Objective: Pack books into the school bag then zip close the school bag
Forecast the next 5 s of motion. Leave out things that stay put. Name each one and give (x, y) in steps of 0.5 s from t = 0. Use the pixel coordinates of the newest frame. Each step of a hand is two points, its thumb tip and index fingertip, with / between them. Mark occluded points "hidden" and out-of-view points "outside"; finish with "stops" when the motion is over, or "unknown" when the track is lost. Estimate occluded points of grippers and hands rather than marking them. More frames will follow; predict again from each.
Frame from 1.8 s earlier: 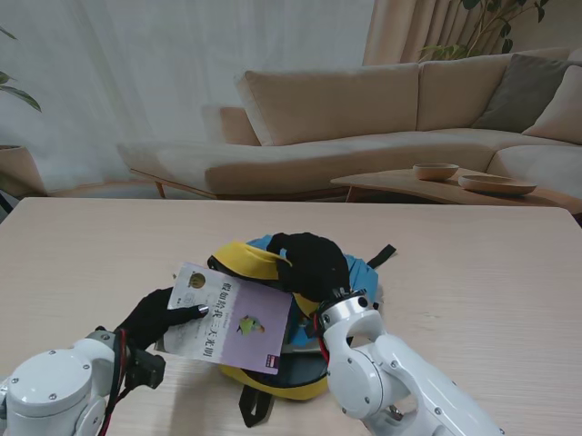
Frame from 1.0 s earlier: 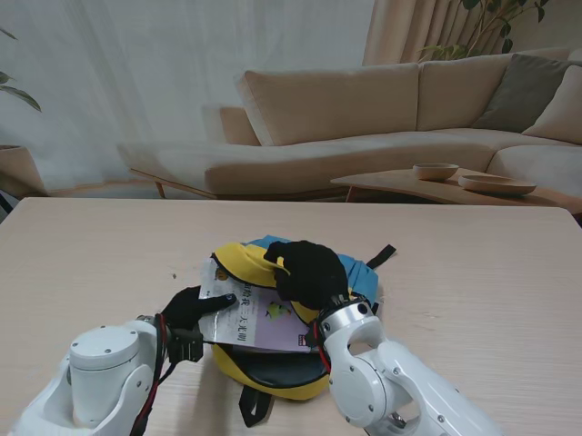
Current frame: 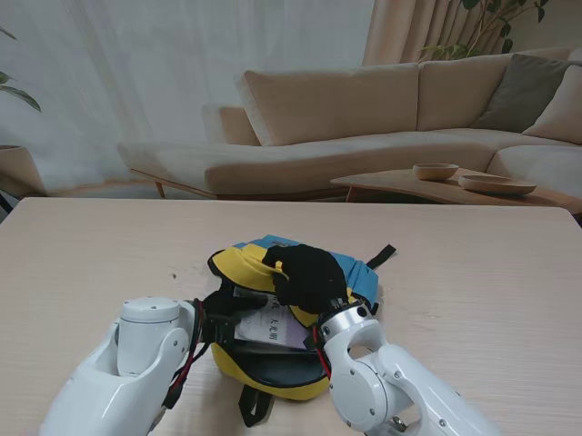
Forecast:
left robot hand: (265, 301)/(254, 292) (259, 301)/(250, 289) (253, 303)/(247, 287) (255, 301)/(248, 285) (258, 299)/(252, 284) (252, 294)/(247, 280) (241, 295)/(231, 273) (207, 294)/(195, 266) (193, 294)/(183, 263) (191, 297)/(186, 263) (194, 310)/(198, 274)
right robot hand: (275, 275)/(265, 263) (275, 275)/(265, 263) (276, 275)/(266, 262) (276, 275)/(266, 263) (276, 275)/(266, 263) (276, 275)/(266, 263) (276, 275)/(266, 263) (275, 286)/(265, 273) (270, 315)/(258, 304) (268, 342)/(256, 331) (262, 366)/(255, 344)

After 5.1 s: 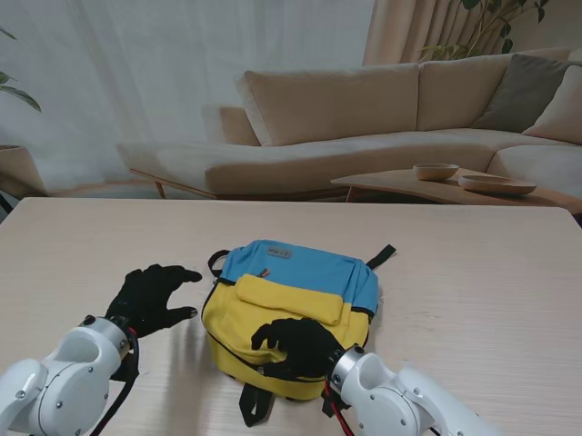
left robot hand: (195, 312)/(200, 277) (189, 316)/(199, 282) (184, 310)/(197, 282) (187, 301)/(204, 280) (198, 296)/(214, 277) (203, 295)/(211, 282) (198, 294)/(204, 283) (193, 295)/(198, 287) (183, 310)/(187, 300) (178, 326)/(182, 315) (179, 345)/(184, 332)
right robot hand: (261, 370)/(255, 346) (264, 344)/(255, 317) (266, 322)/(255, 297) (268, 325)/(258, 302) (269, 324)/(258, 302) (270, 324)/(259, 302) (269, 323)/(258, 302) (267, 323)/(257, 304) (266, 317)/(263, 308) stops

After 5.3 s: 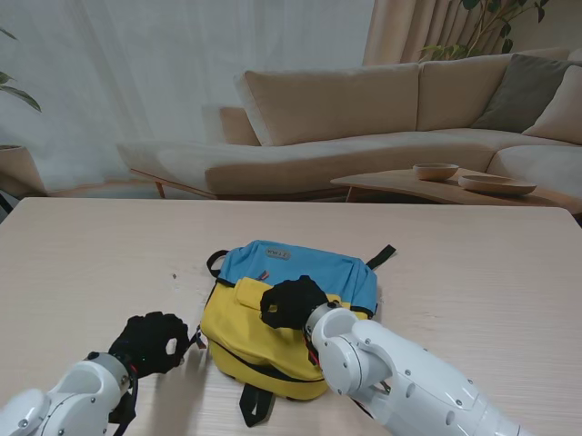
left robot hand: (181, 361)/(186, 347) (185, 375)/(191, 361) (194, 389)/(198, 376) (202, 405)/(207, 390) (199, 397)/(204, 383) (195, 387)/(200, 375) (200, 389)/(205, 375) (226, 406)/(233, 389) (231, 399)/(237, 384) (225, 386)/(231, 373) (213, 378)/(218, 365)
right robot hand: (264, 317)/(263, 308) (263, 317)/(262, 308) (262, 316)/(262, 307) (260, 315)/(261, 306) (262, 315)/(262, 307) (263, 320)/(262, 311) (262, 329)/(262, 321) (260, 328)/(260, 320) (259, 326)/(259, 317) (258, 323)/(257, 313) (257, 324)/(251, 307)

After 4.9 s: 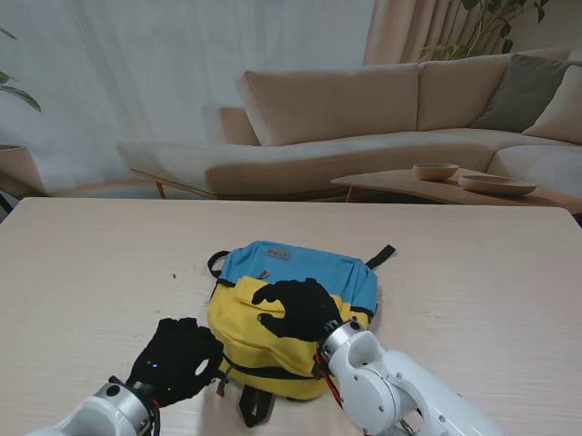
left robot hand: (213, 378)/(218, 365) (212, 379)/(217, 366) (212, 380)/(217, 366) (214, 377)/(221, 362) (215, 365)/(225, 338) (212, 348)/(224, 317) (216, 341)/(226, 308) stops
right robot hand: (259, 318)/(254, 302) (248, 349)/(239, 330) (236, 378)/(227, 357) (228, 395)/(224, 376) (231, 409)/(228, 400) (243, 415)/(241, 401) (249, 418)/(245, 402) (253, 419)/(248, 401) (258, 416)/(253, 399) (261, 414)/(256, 398) (264, 414)/(259, 397)

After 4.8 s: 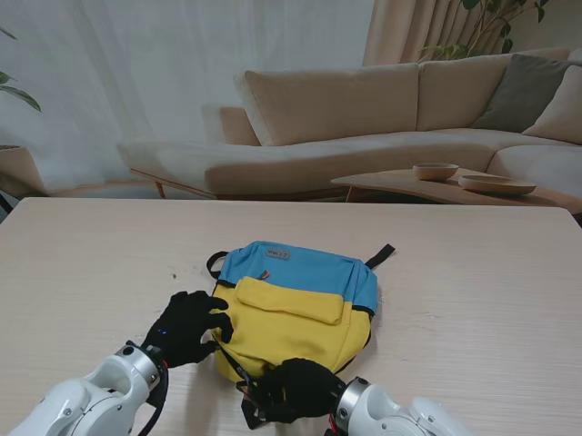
left robot hand: (216, 345)/(227, 307) (215, 341)/(223, 304) (212, 342)/(221, 304) (209, 342)/(218, 305) (227, 356)/(241, 320) (246, 363)/(263, 333) (243, 358)/(256, 341) (235, 358)/(249, 343) (228, 359)/(246, 345) (239, 372)/(255, 348) (267, 362)/(281, 352)
right robot hand: (261, 414)/(256, 398) (272, 411)/(268, 395) (300, 397)/(296, 384) (327, 384)/(323, 372) (333, 386)/(328, 374) (337, 384)/(333, 373) (350, 374)/(346, 364) (378, 355)/(376, 345) (382, 317)/(383, 308) (379, 306)/(382, 297) (377, 304)/(380, 295)

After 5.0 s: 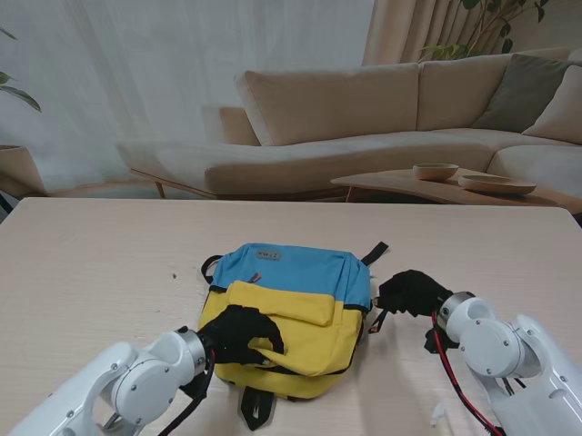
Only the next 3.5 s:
left robot hand: (267, 362)/(281, 352) (268, 363)/(283, 346) (268, 365)/(285, 340) (264, 357)/(281, 325) (253, 314)/(261, 277) (251, 279)/(253, 241) (257, 268)/(258, 232) (260, 266)/(261, 231)
right robot hand: (377, 304)/(380, 295) (375, 289)/(374, 279) (373, 274)/(367, 263) (373, 261)/(366, 244) (347, 269)/(340, 239) (321, 281)/(315, 238) (321, 284)/(316, 239) (324, 284)/(321, 238)

